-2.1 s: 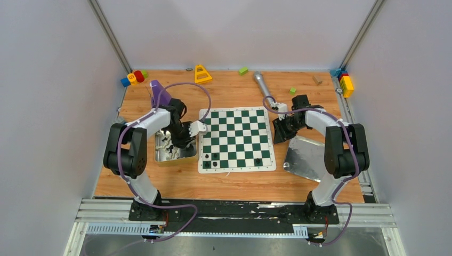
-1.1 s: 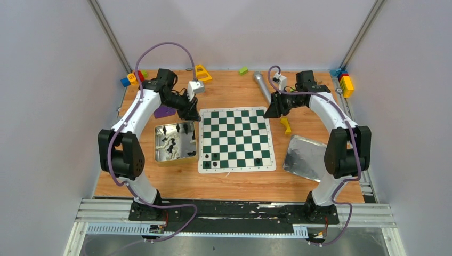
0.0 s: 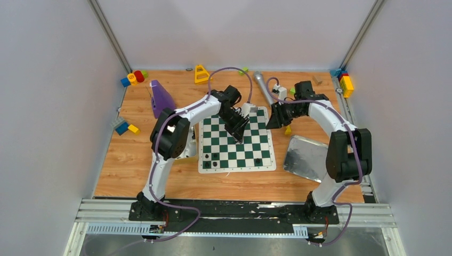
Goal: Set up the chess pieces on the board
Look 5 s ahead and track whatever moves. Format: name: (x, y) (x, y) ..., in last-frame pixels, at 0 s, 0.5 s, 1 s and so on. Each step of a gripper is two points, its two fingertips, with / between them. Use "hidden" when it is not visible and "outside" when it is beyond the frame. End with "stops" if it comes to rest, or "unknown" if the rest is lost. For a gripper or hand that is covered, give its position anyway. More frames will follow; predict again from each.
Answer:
robot's left gripper: (240, 141)/(242, 143) (233, 138)/(237, 144) (199, 120)/(206, 126) (186, 112)/(196, 119) (188, 112)/(197, 119) (196, 114)/(203, 121) (221, 120)/(224, 127) (213, 127)/(218, 135) (197, 121)/(204, 129) stops
robot's right gripper: (266, 128)/(269, 126) (264, 128)/(267, 126) (245, 143)/(248, 138) (242, 147)/(245, 142) (242, 145)/(244, 143) (242, 145)/(243, 142) (242, 130)/(242, 130) (236, 139)/(239, 135) (237, 143)/(240, 139) (236, 145)/(239, 142) (236, 147)/(239, 144)

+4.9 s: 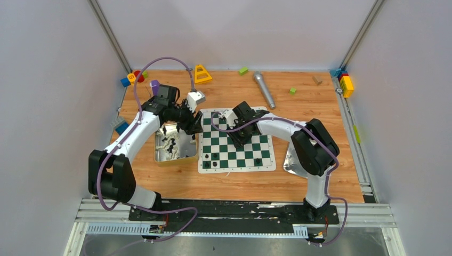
black chess piece: hidden hidden hidden (232, 145) (232, 145) (232, 144) (233, 144) (238, 138) (240, 132) (242, 126) (244, 122)
robot's left gripper: (196, 122)/(203, 131) (196, 122)/(203, 131) (211, 127)/(213, 138) (228, 133)/(225, 143) (230, 135)/(227, 144) (232, 139)/(229, 145) (232, 141)/(231, 144) (235, 134)/(235, 136) (239, 122)/(240, 124) (240, 119)/(241, 121) (235, 118)/(240, 127)
robot's right gripper: (236, 147)/(239, 144) (237, 146)/(238, 144) (235, 141)/(236, 140) (231, 146)/(232, 144) (232, 144)/(232, 143) (232, 144)/(232, 143) (233, 144)/(233, 143) (244, 128)/(246, 124) (242, 124)/(244, 121) (244, 121)/(245, 120) (246, 121)/(246, 120)

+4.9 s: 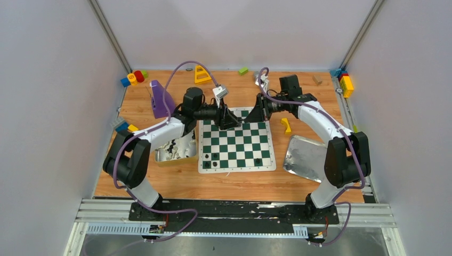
black chess piece: (244, 122) (247, 132) (245, 150) (242, 158) (242, 160) (241, 161) (240, 161) (236, 162) stops
robot's left gripper: (237, 118)/(241, 125) (204, 106)/(214, 118) (171, 108)/(187, 120) (161, 112)/(178, 123) stops
robot's right gripper: (245, 121)/(245, 120) (254, 131)/(255, 130) (245, 151)/(245, 149) (246, 158)/(246, 156) (246, 162)/(246, 160) (245, 162)/(245, 160) (244, 161)/(244, 160) (239, 161)/(239, 160) stops

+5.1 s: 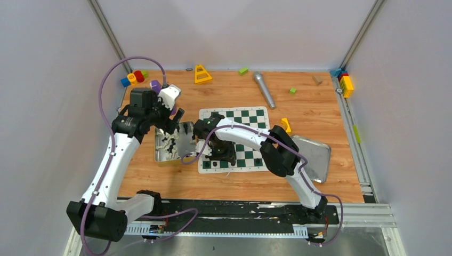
black chess pawn: (170, 148) (170, 148) (170, 148) (170, 148) (170, 148) (170, 148) hidden hidden (211, 123) stops
robot's left gripper: (160, 111)/(177, 123) (159, 111)/(177, 122) (163, 120)/(177, 134) (164, 138)/(171, 146) (167, 146)/(171, 151) (168, 149)/(170, 152) (168, 142)/(169, 143) (178, 128)/(178, 129) (207, 128)/(208, 128) (211, 129)/(211, 129) (212, 129)/(212, 130)
robot's right gripper: (235, 162)/(235, 161) (234, 165)/(235, 158) (228, 152)/(231, 143) (237, 146)/(239, 139) (238, 143)/(241, 136) (238, 143)/(241, 137) (238, 143)/(241, 137) (228, 130)/(230, 124) (223, 118)/(224, 114) (220, 121)/(220, 118) (218, 123)/(218, 121)

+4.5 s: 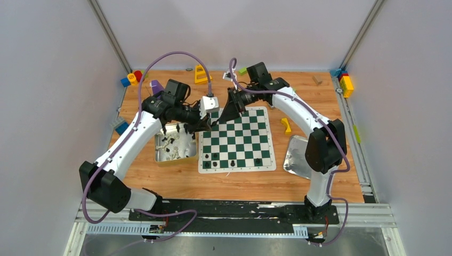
black chess pawn: (214, 123) (214, 124) (213, 125) (213, 126) (245, 138) (263, 144) hidden hidden (266, 154) stops
robot's left gripper: (211, 129)/(211, 129) (212, 129)/(212, 130) (212, 130)/(212, 131) (211, 131)/(211, 131) (201, 133)/(201, 133) (200, 131)/(200, 132) (200, 131)/(201, 132) (200, 131)/(201, 132) (212, 131)/(213, 133) (221, 129)/(221, 130) (222, 130)/(223, 131)
robot's right gripper: (219, 122)/(220, 119) (218, 123)/(218, 121) (217, 123)/(217, 122) (218, 122)/(218, 121) (250, 129)/(251, 129) (265, 148)/(266, 148) (265, 154)/(266, 153) (261, 158)/(268, 150) (238, 119)/(244, 112) (228, 121)/(231, 118) (223, 126)/(225, 124)

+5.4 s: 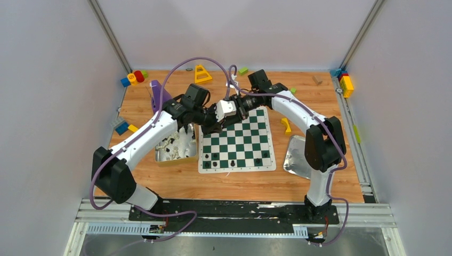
black chess piece: hidden (227, 123) (239, 109) (241, 108) (242, 109) (243, 108) (244, 109) (244, 110) (246, 109) (251, 121) hidden
robot's left gripper: (222, 130)/(222, 131) (220, 118)/(225, 133) (231, 106)/(235, 112) (239, 104)/(240, 105) (241, 106)/(242, 106) (242, 108)/(243, 108) (244, 112)/(244, 112) (244, 111)/(244, 111) (244, 110)/(244, 110) (248, 119)/(248, 119) (259, 151)/(259, 151)
robot's right gripper: (223, 126)/(223, 125) (229, 120)/(229, 120) (242, 106)/(243, 105) (243, 105)/(244, 104) (245, 105)/(245, 105) (246, 104)/(246, 104) (246, 104)/(247, 104) (247, 106)/(247, 106) (248, 107)/(248, 107) (284, 100)/(287, 99) (309, 108)/(313, 107)

